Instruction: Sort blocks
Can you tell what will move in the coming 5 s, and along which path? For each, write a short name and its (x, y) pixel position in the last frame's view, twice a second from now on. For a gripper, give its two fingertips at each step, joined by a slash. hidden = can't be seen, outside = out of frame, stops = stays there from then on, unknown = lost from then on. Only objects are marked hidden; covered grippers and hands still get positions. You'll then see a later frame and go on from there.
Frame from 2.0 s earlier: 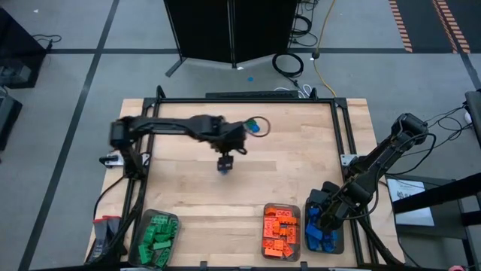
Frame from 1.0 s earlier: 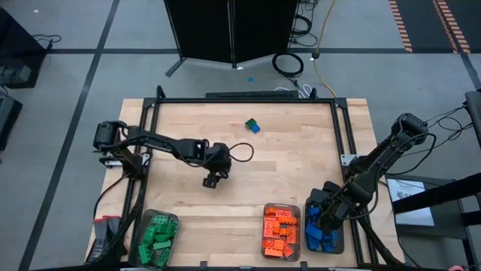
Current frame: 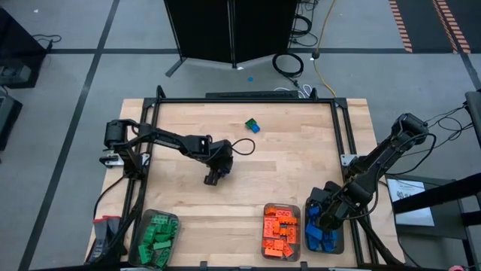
blue block: hidden hidden hidden hidden (276, 107) (275, 108) (275, 110) (279, 112) (300, 121) (316, 167) (316, 201)
robot's left gripper: (226, 167)/(223, 177) (231, 165)/(230, 171) (259, 144)/(260, 150) (279, 122)/(278, 129) (279, 108)/(278, 113) (280, 113)/(278, 118) (281, 112)/(280, 118) (281, 113)/(279, 118) (279, 108)/(275, 119) (266, 109)/(268, 119) (267, 136)/(269, 146)
robot's right gripper: (313, 220)/(318, 205) (308, 216)/(312, 200) (290, 148)/(299, 129) (284, 119)/(297, 96) (279, 132)/(288, 111) (271, 124)/(281, 103) (269, 117)/(277, 102) (271, 112)/(274, 105) (291, 113)/(296, 106) (312, 164)/(315, 157) (313, 210)/(316, 204)

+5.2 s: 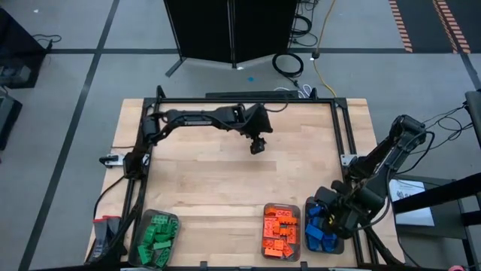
robot's left gripper: (264, 132)/(266, 143) (254, 134)/(255, 146) (254, 123)/(253, 135) (253, 111)/(251, 122) (258, 115)/(257, 126) (252, 117)/(253, 127) (240, 134)/(241, 144) (238, 146)/(238, 156) (241, 133)/(241, 144) (249, 137)/(248, 147) (247, 140)/(246, 150)
robot's right gripper: (316, 213)/(319, 206) (319, 217)/(322, 208) (320, 217)/(323, 207) (319, 214)/(323, 203) (319, 214)/(323, 202) (319, 214)/(323, 203) (317, 212)/(322, 201) (316, 210)/(320, 199) (315, 208)/(319, 196) stops

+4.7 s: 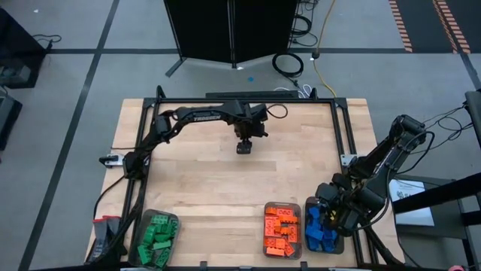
blue block: hidden hidden hidden (265, 115) (272, 107) (279, 102) (281, 104) (282, 106) stops
robot's left gripper: (249, 137)/(248, 148) (245, 141)/(244, 151) (244, 143)/(244, 148) (255, 129)/(256, 134) (272, 103)/(274, 108) (284, 104)/(283, 109) (285, 107)/(283, 113) stops
robot's right gripper: (316, 206)/(321, 194) (316, 205)/(321, 194) (316, 205)/(321, 193) (303, 179)/(308, 167) (314, 111)/(326, 100) (293, 127)/(299, 109) (280, 123)/(286, 107) (281, 120)/(288, 103) (280, 113)/(286, 99) stops

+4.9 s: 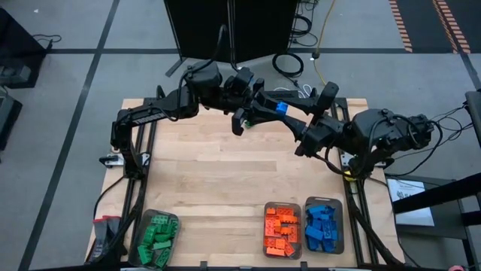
blue block: (282, 108) (281, 109) (295, 109) (308, 131) (310, 182) (310, 211) (314, 213) stops
robot's left gripper: (286, 110)/(283, 116) (286, 109)/(283, 116) (286, 109)/(282, 118) (280, 104)/(277, 115) (271, 96)/(272, 108) (259, 94)/(263, 105) (258, 96)/(261, 107) (263, 104)/(268, 114) (247, 113)/(254, 121) (246, 112)/(253, 120) (245, 118)/(251, 126)
robot's right gripper: (279, 112)/(285, 98) (277, 113)/(280, 103) (280, 109)/(283, 101) (317, 123)/(323, 115) (310, 178)/(313, 172) (307, 216)/(309, 211) (327, 225)/(331, 219) (326, 222)/(335, 210) stops

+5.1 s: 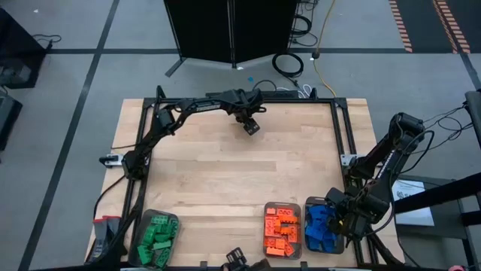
green block: hidden hidden hidden hidden (259, 117) (237, 141) (198, 178) hidden hidden hidden hidden
robot's left gripper: (244, 118)/(250, 126) (244, 122)/(247, 129) (242, 120)/(244, 125) (249, 121)/(252, 125) (258, 117)/(260, 122) (230, 139)/(231, 145) (194, 178)/(197, 186) (156, 210)/(162, 216) (150, 234)/(156, 239) (154, 232)/(160, 237) (153, 245)/(159, 253)
robot's right gripper: (327, 219)/(337, 206) (328, 216)/(338, 203) (328, 215)/(338, 204) (315, 191)/(324, 178) (312, 147)/(323, 133) (315, 128)/(329, 111) stops

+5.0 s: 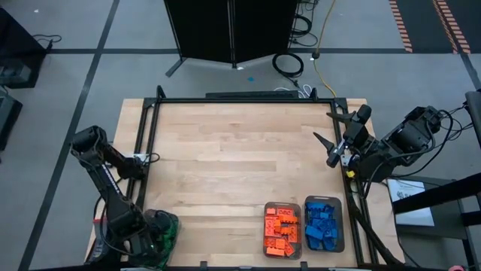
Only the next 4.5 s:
robot's left gripper: (153, 245)/(159, 253) (169, 209)/(179, 220) (157, 124)/(161, 135) (156, 124)/(160, 139) (167, 146)/(170, 164) (147, 180)/(131, 199) (150, 201)/(134, 216) (174, 193)/(161, 209) (190, 169)/(184, 186) (192, 172)/(184, 186)
robot's right gripper: (314, 131)/(327, 114) (326, 125)/(336, 105) (368, 127)/(362, 106) (347, 177)/(337, 155) (359, 193)/(342, 176) (376, 197)/(357, 181) (371, 212)/(352, 199) (323, 201)/(313, 184) (315, 196)/(306, 180) (312, 201)/(303, 186)

